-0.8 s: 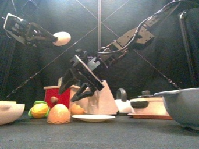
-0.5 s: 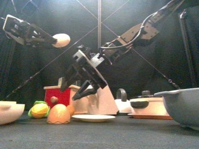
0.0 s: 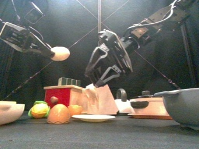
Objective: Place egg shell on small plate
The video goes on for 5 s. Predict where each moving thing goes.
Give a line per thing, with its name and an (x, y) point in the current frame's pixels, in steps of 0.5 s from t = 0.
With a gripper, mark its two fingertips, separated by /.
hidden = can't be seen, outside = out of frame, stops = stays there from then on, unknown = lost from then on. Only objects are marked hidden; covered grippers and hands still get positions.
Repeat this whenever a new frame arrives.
white egg: (60, 54) (75, 70) (83, 72) (86, 67) (87, 63) (86, 60) (87, 64) (88, 70) (89, 77) (90, 88) (91, 99)
orange half eggshell: (75, 110) (74, 110) (75, 110) (77, 110) (79, 110) (78, 110) (77, 111) stops
left gripper: (55, 54)/(53, 57) (72, 68)/(68, 72) (80, 70)/(76, 74) (83, 64)/(79, 69) (84, 61)/(80, 65) (83, 59)/(79, 61) (87, 65)/(79, 65) (92, 71)/(81, 72) (96, 80)/(82, 81) (98, 91)/(82, 93) (100, 103)/(82, 105)
right gripper: (86, 76)/(96, 86) (102, 81)/(112, 92) (116, 82)/(126, 93) (125, 80)/(134, 90) (126, 80)/(135, 90) (126, 79)/(135, 89) (127, 74)/(135, 83) (131, 63)/(138, 73) (134, 56)/(140, 66) stops

